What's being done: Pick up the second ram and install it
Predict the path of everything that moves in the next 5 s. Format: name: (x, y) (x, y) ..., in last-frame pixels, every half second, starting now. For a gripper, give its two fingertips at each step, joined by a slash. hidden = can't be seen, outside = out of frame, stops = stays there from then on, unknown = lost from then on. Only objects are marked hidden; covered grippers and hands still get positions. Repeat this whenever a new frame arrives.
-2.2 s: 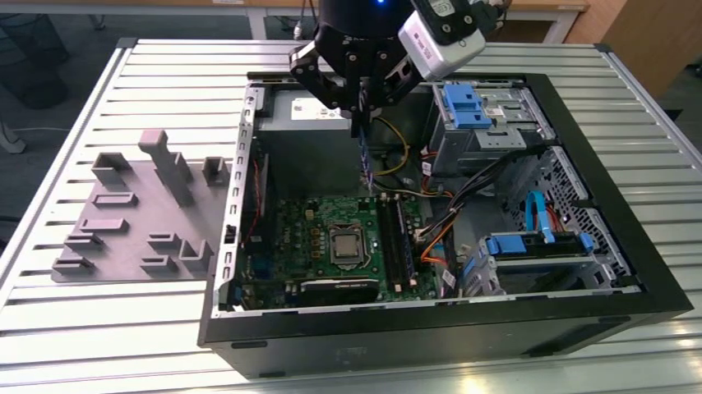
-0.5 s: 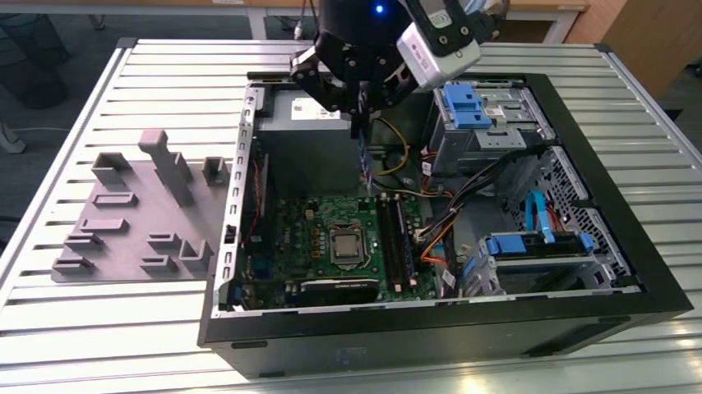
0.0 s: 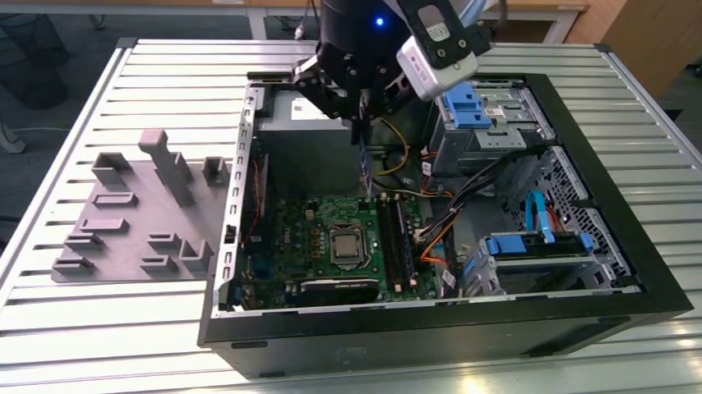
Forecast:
RAM stick: (365, 151) (368, 157) (370, 163) (371, 168) (371, 173) (371, 178) (371, 184) (372, 190) (373, 196) (373, 202) (375, 207)
gripper: (360, 148)/(357, 148) (361, 152)/(358, 153) (365, 158)/(361, 159) (366, 164)/(363, 164) (367, 166)/(363, 167) (367, 171)/(363, 171) (367, 176)/(364, 176) (367, 182)/(364, 183) (368, 187)/(364, 187) (370, 192)/(366, 192) (372, 196)/(369, 196)

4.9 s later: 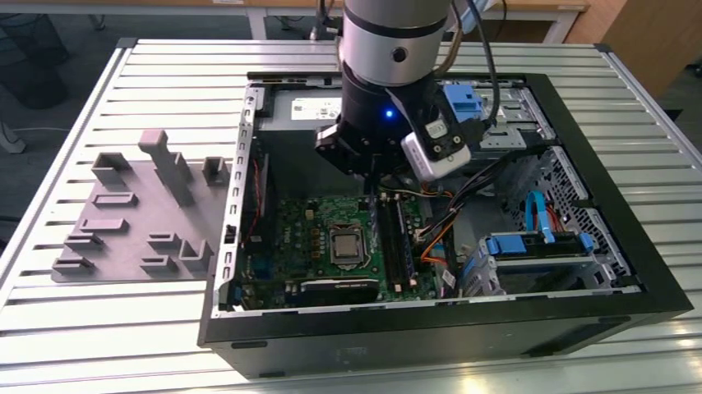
RAM stick: (374, 207) (378, 209) (383, 212) (387, 214) (388, 218) (388, 221) (389, 224) (389, 227) stops
gripper: (372, 195)/(368, 195) (375, 198)/(371, 198) (377, 198)/(373, 198) (385, 201)/(382, 201) (386, 206)/(383, 206) (387, 210)/(384, 210) (389, 213)/(386, 213) (390, 217)/(387, 217) (390, 219)/(388, 219) stops

